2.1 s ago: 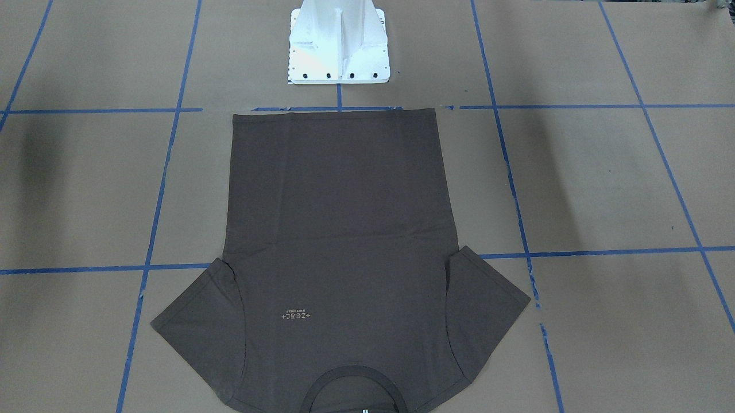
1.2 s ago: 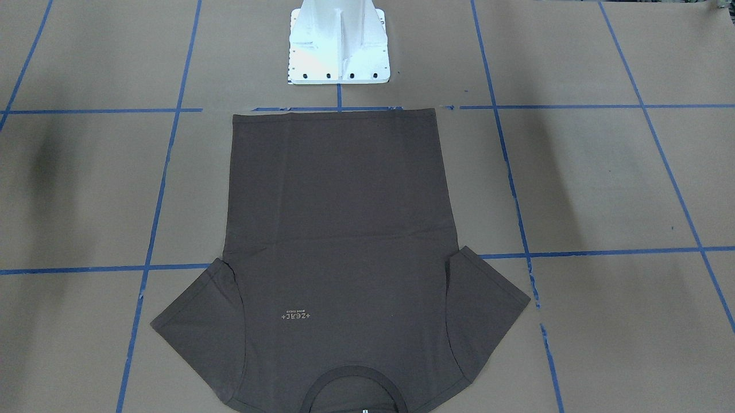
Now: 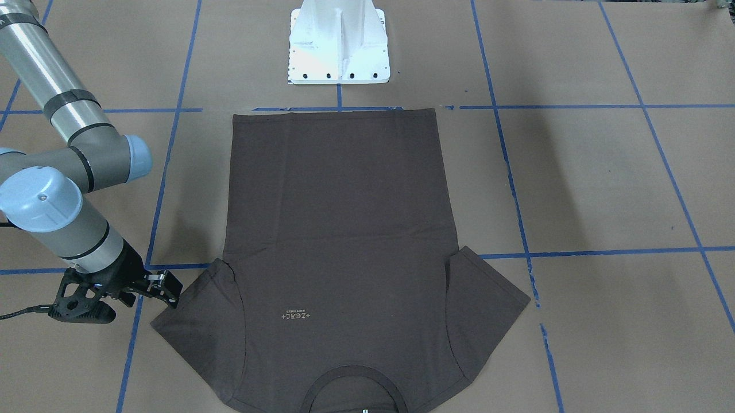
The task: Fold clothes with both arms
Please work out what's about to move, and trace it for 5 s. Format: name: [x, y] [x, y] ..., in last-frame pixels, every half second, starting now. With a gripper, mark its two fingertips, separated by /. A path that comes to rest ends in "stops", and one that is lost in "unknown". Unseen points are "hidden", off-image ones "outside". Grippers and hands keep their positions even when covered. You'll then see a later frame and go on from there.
robot's left gripper: outside outside outside outside outside outside outside outside outside [703, 216]/[663, 207] [587, 252]/[549, 251]
robot's right gripper: [179, 313]/[140, 309] [178, 322]/[144, 316] [171, 323]/[148, 319] [172, 327]/[149, 322] [171, 328]/[148, 324] [163, 326]/[162, 326] [220, 319]/[219, 319] [267, 317]/[266, 317] [294, 321]/[271, 314] [275, 311]/[236, 300] [221, 277]/[183, 270]

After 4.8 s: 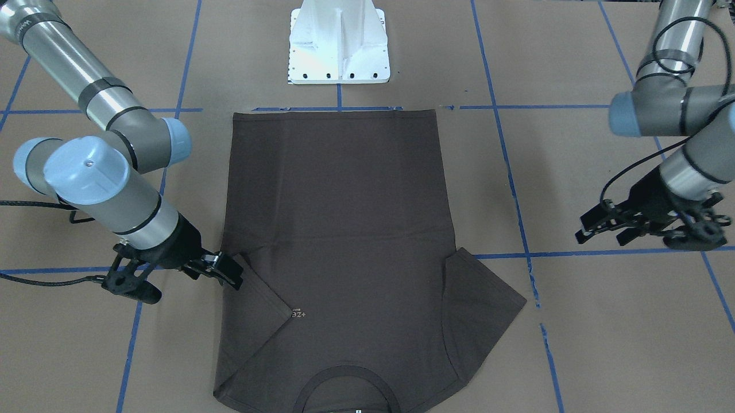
robot's left gripper: [618, 243]/[580, 240] [552, 268]/[516, 272] [534, 287]/[499, 292] [527, 290]/[497, 295] [527, 297]/[500, 301] [529, 306]/[506, 310] [511, 310]/[505, 311] [479, 303]/[478, 303] [435, 309]/[434, 309] [431, 310]/[415, 316] [426, 272]/[403, 276]
robot's right gripper: [239, 287]/[201, 278] [186, 265]/[149, 260] [171, 262]/[134, 258] [169, 262]/[132, 258] [170, 262]/[133, 258] [170, 263]/[132, 258] [171, 262]/[134, 258] [170, 263]/[133, 258] [177, 263]/[139, 259] [197, 259]/[158, 257] [219, 214]/[184, 212]

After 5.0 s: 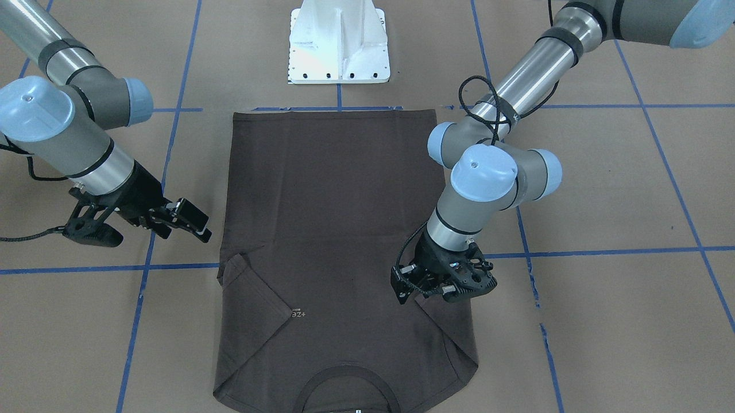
robot's left gripper: [425, 274]/[403, 278] [437, 216]/[414, 216] [440, 205]/[417, 205] [440, 206]/[418, 206] [443, 207]/[420, 207] [443, 208]/[421, 209] [444, 209]/[421, 210] [426, 172]/[404, 174] [428, 129]/[409, 135] [440, 114]/[422, 120] [440, 111]/[424, 118]
robot's right gripper: [218, 216]/[182, 214] [263, 157]/[233, 153] [266, 133]/[241, 126] [262, 125]/[238, 116] [255, 125]/[234, 116] [250, 125]/[234, 118] [242, 120]/[241, 120] [249, 106]/[249, 106] stops

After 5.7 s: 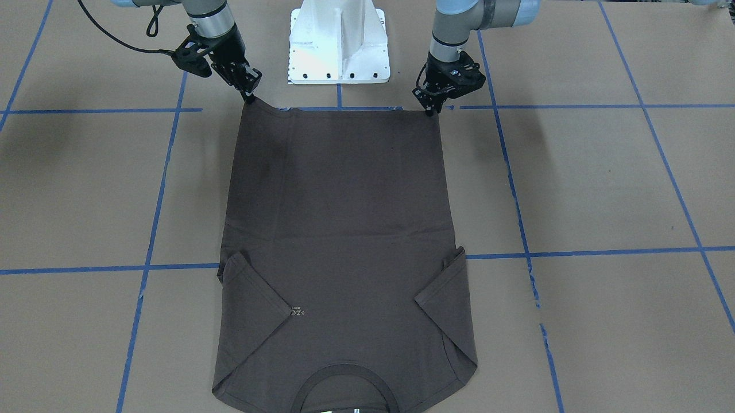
dark brown T-shirt: [342, 265] [343, 263] [345, 247] [347, 224] [349, 238] [352, 254] [353, 266] [352, 272] stops
robot's left gripper: [437, 113]/[427, 117] [431, 111]/[431, 111] [418, 72]/[417, 72] [420, 59]/[419, 59] [452, 111]/[452, 111] [468, 177]/[467, 177] [479, 225]/[478, 225] [477, 250]/[476, 250] [486, 269]/[485, 269] [490, 272]/[489, 272] [498, 268]/[479, 274]
robot's right gripper: [252, 104]/[251, 103] [252, 103]/[252, 103] [252, 82]/[251, 82] [248, 78]/[247, 77] [248, 155]/[247, 155] [232, 228]/[231, 228] [234, 276]/[233, 275] [227, 299]/[226, 299] [230, 311]/[229, 310] [235, 323]/[234, 323] [245, 329]/[233, 320]

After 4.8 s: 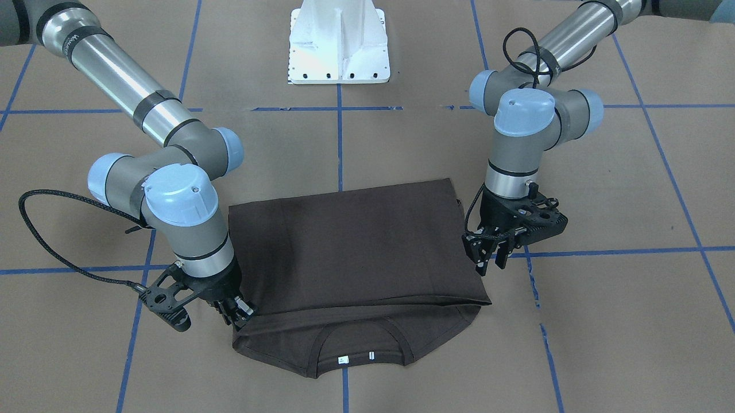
dark brown T-shirt: [356, 274] [356, 274] [356, 274] [356, 274] [356, 274] [354, 272] [344, 257] [301, 188] [280, 155] stops
robot's left gripper: [496, 270]/[484, 274] [496, 266]/[476, 272] [497, 264]/[477, 270] [498, 263]/[478, 269] [497, 263]/[477, 269] [498, 263]/[479, 269] [499, 264]/[480, 270] [503, 263]/[483, 269] [483, 245]/[463, 251] [431, 191]/[413, 196] [408, 156]/[391, 163]
robot's right gripper: [239, 328]/[234, 324] [256, 296]/[227, 280] [257, 232]/[228, 219] [247, 222]/[222, 210] [249, 217]/[228, 207] [240, 214]/[238, 213] [234, 191]/[234, 190] [224, 85]/[224, 85] [243, 43]/[232, 41] [251, 85]/[222, 78] [244, 124]/[215, 117]

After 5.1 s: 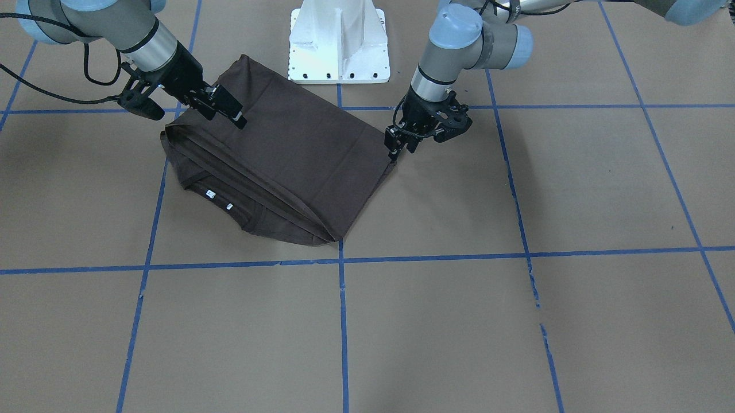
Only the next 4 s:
dark brown T-shirt: [280, 156] [280, 156] [280, 156] [280, 156] [283, 156] [285, 156] [299, 174] [316, 198] [334, 223]
robot's left gripper: [409, 153]/[392, 160] [406, 147]/[390, 155] [405, 145]/[390, 152] [403, 142]/[389, 148] [395, 144]/[394, 144] [398, 140]/[398, 140] [427, 171]/[427, 171] [426, 256]/[426, 256] [403, 276]/[401, 277]
robot's right gripper: [244, 126]/[215, 119] [245, 127]/[216, 120] [250, 128]/[221, 121] [250, 130]/[221, 123] [249, 131]/[220, 123] [248, 132]/[219, 125] [246, 136]/[217, 128] [245, 136]/[217, 128] [262, 145]/[233, 137]

